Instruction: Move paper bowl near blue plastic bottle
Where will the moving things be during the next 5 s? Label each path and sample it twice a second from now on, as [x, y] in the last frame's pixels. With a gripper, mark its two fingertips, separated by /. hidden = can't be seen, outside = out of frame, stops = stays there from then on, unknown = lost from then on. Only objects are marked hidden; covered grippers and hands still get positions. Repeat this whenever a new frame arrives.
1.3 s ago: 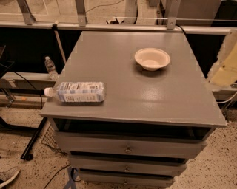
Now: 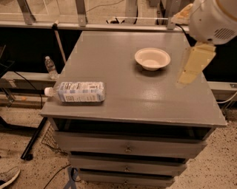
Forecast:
white paper bowl: [152, 59] [152, 59] [152, 59] [152, 59] [152, 59] [152, 59] [152, 58] [150, 58] [144, 51] [139, 52] [133, 56]
robot gripper with yellow fingers: [180, 86]/[172, 20] [170, 89]/[164, 34] [166, 90]/[161, 38] [166, 88]/[159, 44] [164, 86]/[156, 46] [161, 83]/[154, 49] [156, 75]/[152, 56] [152, 64]/[151, 59] [149, 58]/[148, 52] [144, 59]/[143, 53] [140, 65]/[138, 59]

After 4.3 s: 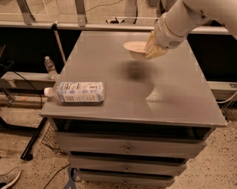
white paper bowl: [141, 50] [135, 55] [129, 63] [124, 73] [120, 82] [120, 82] stops
robot gripper with yellow fingers: [146, 57]/[145, 51] [141, 63]/[140, 57] [136, 73]/[134, 66] [131, 83]/[129, 77] [127, 92]/[125, 85] [128, 97]/[123, 80] [130, 102]/[122, 76] [132, 108]/[120, 70] [138, 115]/[119, 62] [154, 114]/[136, 59] [177, 115]/[163, 56]

